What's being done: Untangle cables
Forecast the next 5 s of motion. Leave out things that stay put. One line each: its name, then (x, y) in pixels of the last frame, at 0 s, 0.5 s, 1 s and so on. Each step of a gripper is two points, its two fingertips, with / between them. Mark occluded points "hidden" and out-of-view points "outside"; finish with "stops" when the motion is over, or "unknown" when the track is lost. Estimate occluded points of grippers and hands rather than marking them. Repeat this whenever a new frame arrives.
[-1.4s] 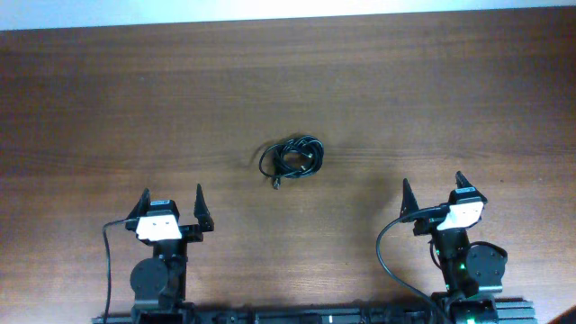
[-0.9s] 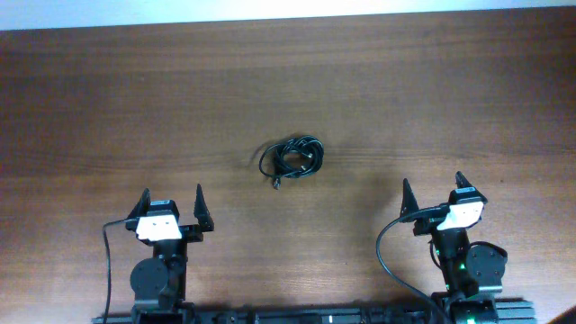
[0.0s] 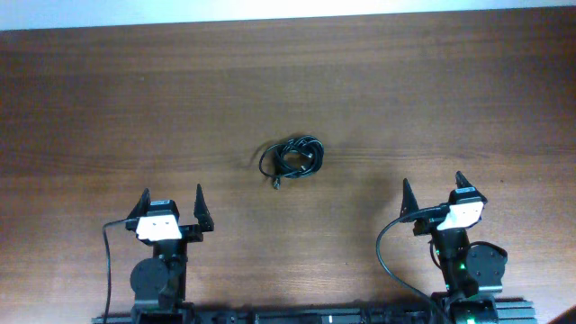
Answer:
short black cable: (295, 158) (295, 158) (295, 158) (295, 158) (295, 158) (293, 171) (254, 169) (245, 168) (243, 177) (245, 176) (262, 183)
black cable with gold plug: (292, 159) (292, 159) (292, 159) (292, 159) (292, 159) (291, 172) (253, 171) (244, 169) (242, 179) (245, 177) (262, 184)
black cable with silver plugs: (297, 157) (297, 157) (297, 157) (297, 157) (297, 157) (295, 171) (255, 169) (246, 168) (244, 177) (246, 176) (263, 183)
robot's left gripper: (151, 190)/(199, 187) (151, 190)/(199, 187) (134, 182)/(187, 178) (207, 138)/(245, 144) (237, 151)/(267, 141) (284, 163)/(284, 163) (215, 167)/(248, 143) (193, 177)/(231, 166) (219, 186)/(221, 185) (220, 173)/(220, 173) (242, 178)/(242, 178)
robot's right gripper: (406, 179)/(453, 173) (406, 179)/(453, 173) (406, 179)/(453, 173) (406, 180)/(453, 173) (406, 180)/(453, 173) (406, 180)/(453, 173) (406, 180)/(453, 173) (406, 180)/(453, 173) (406, 180)/(453, 173) (406, 180)/(453, 173) (391, 185)/(422, 184)

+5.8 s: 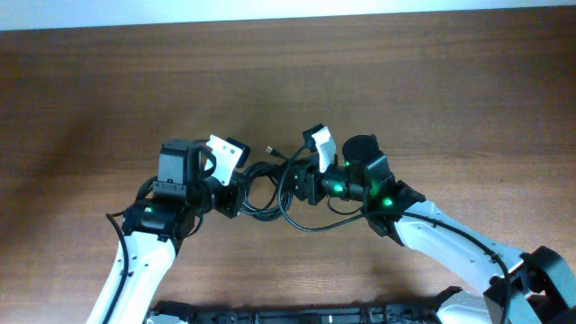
short black cable: (266, 190) (260, 171) (264, 176) (267, 180) (260, 176) (253, 171) (250, 167) (254, 164) (259, 171) (251, 174) (252, 161)
black cable with gold plug: (268, 191) (262, 172) (266, 176) (268, 180) (263, 179) (258, 175) (258, 171) (260, 171) (264, 177) (258, 181) (259, 168)
black cable with silver plugs: (269, 189) (263, 170) (267, 175) (270, 178) (265, 177) (260, 175) (260, 171) (262, 169) (266, 175) (260, 179) (261, 165)
robot's left gripper: (250, 179)/(250, 179) (243, 161)/(243, 161) (247, 163)/(247, 163) (254, 166)/(255, 166) (243, 157)/(243, 157) (243, 150)/(244, 150) (230, 155)/(231, 155) (244, 152)/(244, 152) (248, 170)/(248, 170) (237, 160)/(237, 160) (216, 154)/(216, 154)
robot's right gripper: (276, 174)/(285, 167) (286, 181)/(286, 181) (281, 158)/(299, 164) (285, 163)/(293, 168) (261, 164)/(261, 164) (269, 177)/(273, 177) (280, 173)/(289, 144) (247, 230)/(251, 195) (261, 193)/(275, 176) (273, 191)/(274, 191) (313, 151)/(332, 153)

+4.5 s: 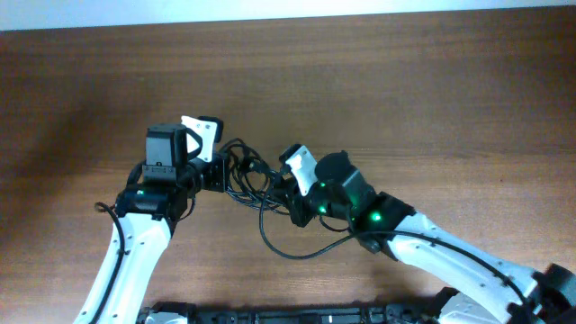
short black cable: (248, 174) (253, 160) (257, 155) (259, 150) (253, 145) (255, 136) (182, 144) (175, 150) (179, 156) (184, 161) (144, 135)
black cable with gold plug: (256, 181) (259, 167) (263, 159) (264, 154) (261, 152) (269, 146) (322, 146) (324, 157) (318, 169) (311, 180) (307, 173)
black cable with silver plugs: (257, 179) (262, 164) (265, 156) (266, 151) (265, 150) (272, 144) (334, 141) (340, 149) (336, 159) (332, 169) (332, 165)
robot's left gripper: (228, 158)/(229, 158) (216, 152)/(216, 152) (223, 153)/(248, 141) (264, 154)/(264, 154) (241, 106)/(241, 106) (236, 87)/(236, 87) (88, 122)/(88, 122) (111, 162)/(119, 126) (230, 129)/(252, 117) (254, 199)/(263, 185) (189, 106)/(189, 106)
robot's right gripper: (272, 189)/(273, 189) (311, 156)/(334, 159) (294, 177)/(316, 178) (297, 184)/(321, 186) (292, 161)/(326, 160) (289, 147)/(289, 147) (406, 125)/(406, 125) (377, 135)/(377, 135) (372, 142)/(372, 142) (372, 148)/(372, 148) (388, 167)/(388, 167)

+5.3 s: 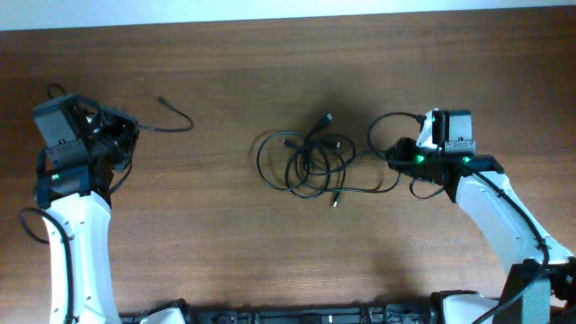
short black cable: (120, 118) (138, 85) (143, 65) (93, 99) (85, 101) (76, 103) stops
black cable with gold plug: (305, 167) (305, 167) (305, 167) (305, 167) (305, 167) (305, 167) (305, 167) (305, 161) (305, 158) (302, 155) (296, 148)
black cable with silver plugs: (333, 161) (330, 161) (328, 161) (328, 161) (328, 161) (328, 161) (328, 161) (329, 159) (331, 159) (329, 157) (328, 149)
robot's left gripper: (134, 119)/(134, 119) (55, 84)/(55, 83) (134, 47)/(134, 47) (85, 132)/(91, 92) (226, 152)/(260, 138) (207, 182)/(251, 175) (255, 175)/(272, 167) (270, 156)/(270, 156) (269, 150)/(269, 150) (270, 141)/(270, 141) (264, 138)/(264, 138)
robot's right gripper: (388, 156)/(399, 160) (308, 166)/(328, 163) (309, 165)/(337, 163) (311, 164)/(342, 162) (317, 158)/(350, 161) (352, 172)/(388, 179) (345, 175)/(380, 185) (345, 175)/(380, 185) (343, 166)/(376, 175) (328, 159)/(351, 169) (316, 141)/(333, 159)

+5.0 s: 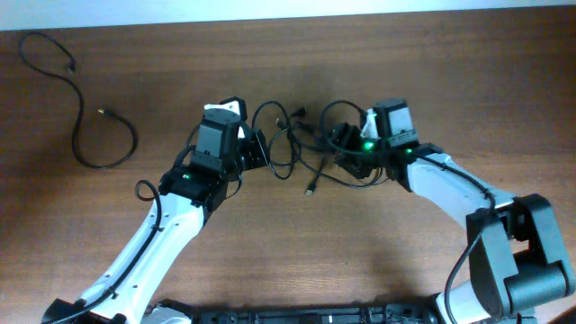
black cable with gold plug: (296, 148) (298, 147) (298, 145) (258, 133) (124, 114) (84, 163) (45, 212) (33, 223) (36, 228) (39, 234) (40, 236)
black cable with silver plugs: (328, 149) (327, 146) (329, 141) (350, 129) (405, 133) (383, 149) (381, 150) (376, 154) (366, 163) (355, 172) (348, 176)
robot's left gripper: (264, 138)/(264, 138) (269, 132)/(269, 132) (283, 138)/(283, 138) (215, 107)/(215, 107) (114, 102)/(114, 102) outside (8, 213)/(8, 213) (34, 228)/(43, 194) (30, 155)/(46, 116) (146, 136)/(176, 114) (148, 147)/(178, 123)
robot's right gripper: (316, 141)/(333, 159) (305, 136)/(311, 148) (317, 132)/(322, 141) (372, 127)/(372, 127) (408, 146)/(408, 146) (370, 154)/(386, 171) (367, 146)/(391, 171) (367, 146)/(391, 171) (367, 146)/(391, 171) (355, 153)/(371, 165) (290, 142)/(326, 145)

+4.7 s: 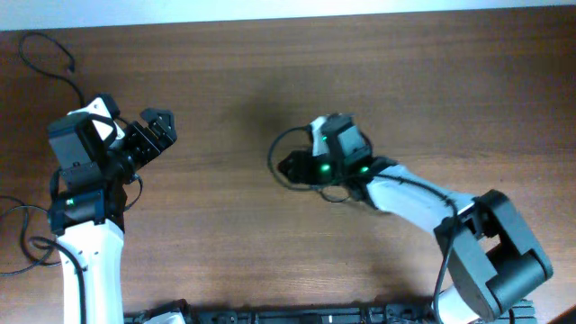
black cable with silver plugs: (351, 176) (346, 176) (341, 177) (340, 177) (334, 175) (291, 153) (192, 79) stops
robot's left gripper: (141, 139)/(172, 115) (181, 144)/(214, 126) (291, 132)/(329, 139) (301, 142)/(329, 151) (301, 151)/(325, 163) (252, 111)/(252, 111) (146, 68)/(146, 68) (102, 65)/(148, 51) (63, 116)/(127, 101) (100, 249)/(160, 234) outside/(166, 313)
robot's right gripper: (280, 166)/(296, 168) (315, 111)/(355, 116) (355, 118)/(395, 130) (367, 123)/(409, 135) (368, 127)/(410, 139) (370, 137)/(413, 149) stops

